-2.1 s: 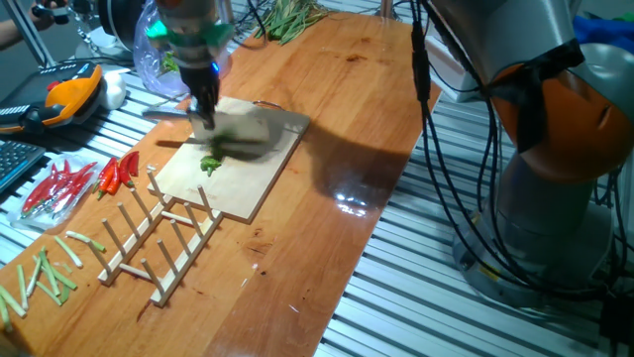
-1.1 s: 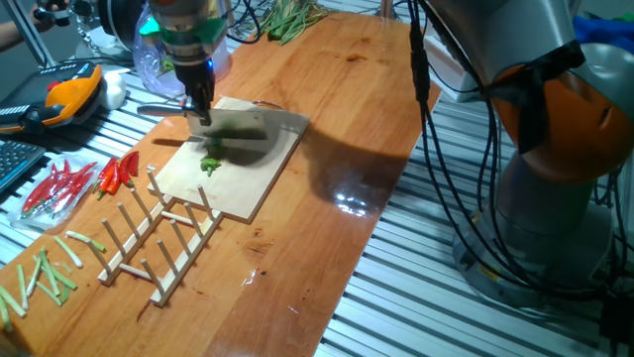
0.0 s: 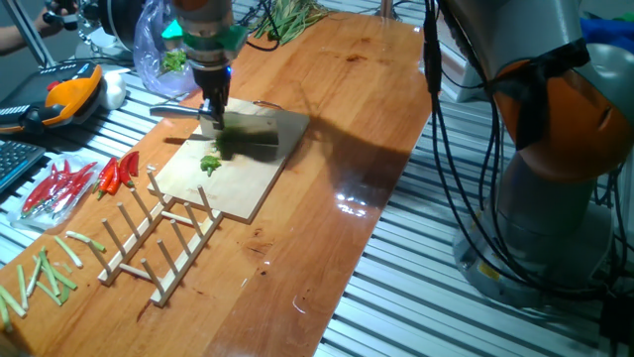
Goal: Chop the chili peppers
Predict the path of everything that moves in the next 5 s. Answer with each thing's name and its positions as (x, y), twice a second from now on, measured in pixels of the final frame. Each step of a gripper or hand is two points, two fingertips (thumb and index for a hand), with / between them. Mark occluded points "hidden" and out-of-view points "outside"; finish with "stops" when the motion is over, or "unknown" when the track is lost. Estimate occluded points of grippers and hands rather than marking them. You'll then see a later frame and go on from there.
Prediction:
steel cleaver: (229, 125) (222, 114) (215, 102) (222, 105) (225, 107) (227, 111) (227, 116) (225, 123) (221, 128) (217, 132) (213, 136)
human hand: (64, 15)/(73, 10) (57, 9)/(66, 6) (49, 4)/(58, 2) (52, 5)/(60, 2) (52, 3)/(61, 1) (52, 4)/(60, 1) (53, 5)/(62, 2) (57, 6)/(66, 3) stops
gripper: (218, 129)/(218, 129) (218, 121)/(218, 121) (206, 104)/(206, 104) (207, 106)/(208, 106) (213, 103)/(214, 102) (212, 102)/(213, 102) (212, 104)/(213, 104) (212, 108)/(213, 108) (214, 112)/(215, 112) (217, 115)/(218, 115) (215, 120)/(216, 120)

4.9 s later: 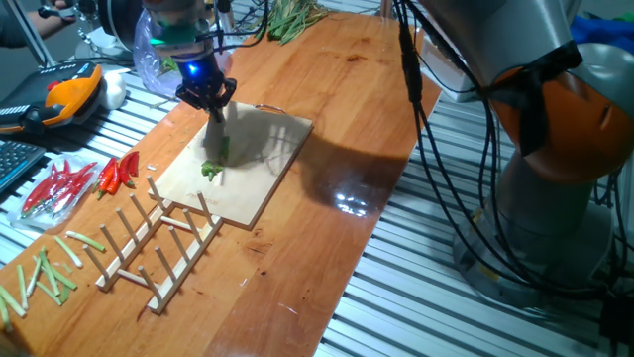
steel cleaver: (214, 135) (209, 138) (208, 140) (206, 141) (206, 141) (208, 141) (210, 140) (212, 138) (215, 140) (218, 147) (219, 145)
gripper: (215, 120)/(216, 120) (214, 124)/(215, 124) (215, 128)/(216, 128) (215, 132)/(216, 132) (215, 133)/(216, 133) (216, 133)/(217, 133) (213, 118)/(214, 118) (216, 122)/(217, 122) (217, 130)/(218, 130) (219, 136)/(220, 136) (220, 135)/(221, 135)

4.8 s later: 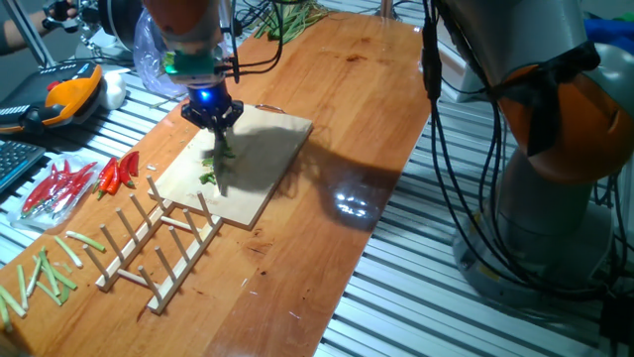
steel cleaver: (219, 154) (216, 132) (199, 116) (183, 117) (174, 117) (178, 122) (178, 118) (175, 123) (163, 145) (155, 167) (161, 181)
human hand: (66, 16)/(75, 11) (57, 8)/(66, 4) (47, 2)/(55, 0) outside outside outside outside outside outside outside outside
gripper: (219, 139)/(220, 139) (215, 119)/(216, 119) (194, 111)/(195, 111) (177, 106)/(178, 106) (163, 104)/(164, 104) (163, 114)/(164, 114) (164, 112)/(165, 112) (160, 117)/(161, 117) (143, 139)/(144, 138) (133, 169)/(134, 168) (141, 178)/(142, 177)

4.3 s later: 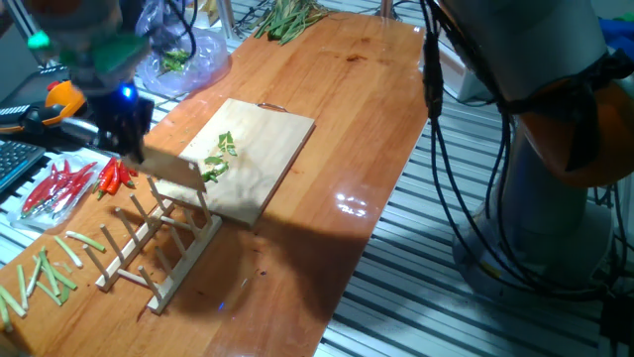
steel cleaver: (153, 162) (159, 176) (165, 190) (169, 198) (178, 201) (180, 206) (181, 210) (180, 211) (173, 213) (167, 213) (166, 212)
gripper: (135, 158)/(136, 158) (139, 175)/(140, 175) (146, 182)/(146, 181) (154, 192)/(155, 191) (163, 196)/(163, 195) (165, 200)/(166, 199) (166, 205)/(168, 202) (158, 200)/(168, 189) (161, 172)/(170, 161) (171, 132)/(174, 129) (188, 94)/(188, 94)

